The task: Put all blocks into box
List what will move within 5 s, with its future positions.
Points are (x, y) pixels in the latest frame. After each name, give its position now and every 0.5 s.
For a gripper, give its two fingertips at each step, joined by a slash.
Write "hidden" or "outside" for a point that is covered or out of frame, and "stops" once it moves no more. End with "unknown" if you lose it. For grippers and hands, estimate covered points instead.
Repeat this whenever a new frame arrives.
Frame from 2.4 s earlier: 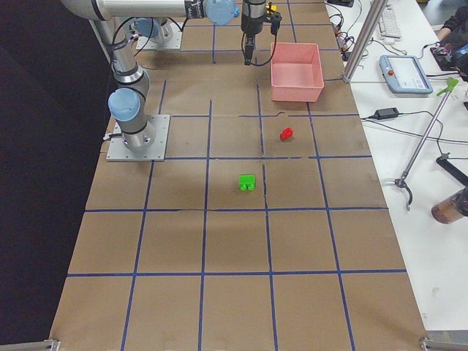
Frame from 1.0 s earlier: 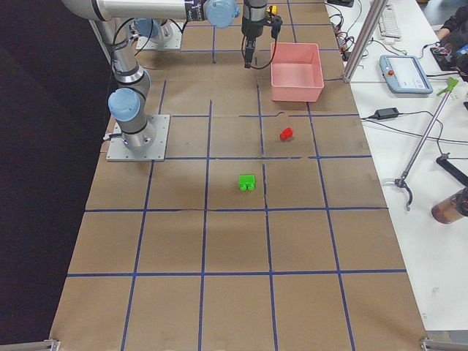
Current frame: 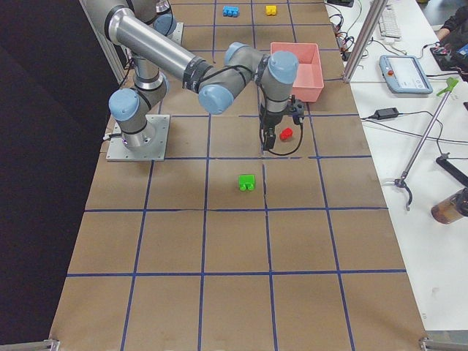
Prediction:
green block: (247, 182) (247, 182) (247, 182) (247, 182) (247, 182) (248, 182) (250, 182) (254, 174) (264, 145) (274, 117) (276, 107)
blue block: (230, 12) (230, 12) (230, 12) (230, 12) (230, 12) (230, 12) (230, 12) (234, 11) (246, 10) (259, 8) hidden
robot's left gripper: outside outside outside/(235, 5) (237, 5)/(231, 12) (236, 6)/(232, 13) (235, 8)/(233, 15) (235, 10)/(233, 15) (235, 10)/(233, 14) (245, 4)/(243, 9) (265, 7)/(263, 12) (285, 26)/(282, 32)
robot's right gripper: (264, 126)/(266, 146) (262, 150)/(264, 169) (256, 165)/(256, 184) (252, 173)/(252, 191) (248, 175)/(248, 193) (245, 177)/(245, 193) (246, 179)/(246, 192) (253, 175)/(253, 187) (265, 144)/(265, 157) (274, 112)/(274, 124) (276, 94)/(276, 105)

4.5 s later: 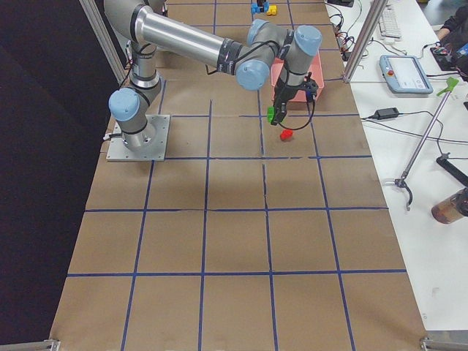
green block: (275, 115) (276, 106) (277, 97) (279, 91) (283, 90) (289, 80) (295, 70) (294, 75) (293, 79) stops
blue block: (260, 8) hidden hidden hidden (295, 72) (294, 72) (293, 72) (293, 72) (293, 71) hidden hidden
robot's left gripper: (267, 7)/(265, 13) (286, 27)/(284, 34) (298, 42)/(295, 48) (302, 45)/(299, 52) (297, 41)/(292, 51) (284, 16)/(279, 26) (270, 1)/(270, 9) outside/(267, 7) (267, 1)/(269, 8) (268, 4)/(271, 11) (269, 6)/(271, 13)
robot's right gripper: (274, 110)/(274, 122) (276, 94)/(276, 104) (276, 89)/(276, 100) (276, 89)/(276, 100) (280, 90)/(280, 101) (288, 78)/(288, 88) (295, 65)/(295, 73) (294, 64)/(294, 76) (295, 56)/(295, 69) (297, 52)/(297, 66) (300, 73)/(306, 88)

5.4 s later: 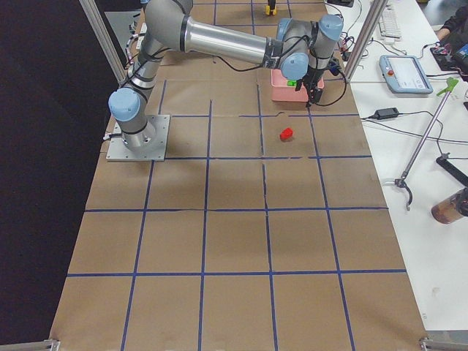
red block: (286, 134) (286, 134) (286, 134) (286, 134) (286, 134) (286, 134) (287, 134) (287, 134) (300, 113) (300, 92) (300, 71)
yellow block: (271, 10) (277, 8) (283, 5) (288, 8) (294, 20) hidden hidden hidden hidden hidden (306, 78)
robot's left gripper: (269, 8)/(271, 14) (269, 9)/(271, 14) (276, 5)/(277, 9) (287, 9)/(291, 13) (294, 30)/(299, 32) (295, 49)/(300, 53) (296, 48)/(301, 52) (298, 30)/(305, 35) outside/(290, 7) outside outside
robot's right gripper: (298, 90)/(307, 105) (290, 112)/(302, 126) (280, 124)/(291, 137) (279, 128)/(289, 140) (280, 131)/(288, 141) (281, 133)/(287, 140) (282, 134)/(286, 139) (288, 131)/(292, 136) (302, 105)/(304, 111) (303, 71)/(304, 76) (296, 67)/(296, 73)

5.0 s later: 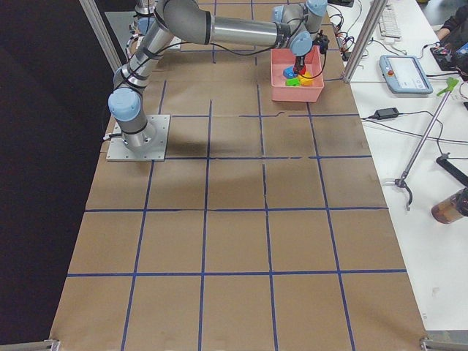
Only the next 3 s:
robot's right gripper: (296, 68)/(296, 73) (295, 67)/(296, 77) (298, 60)/(298, 74) (295, 53)/(296, 67) (269, 50)/(270, 64) (258, 48)/(258, 63) (257, 47)/(257, 62)

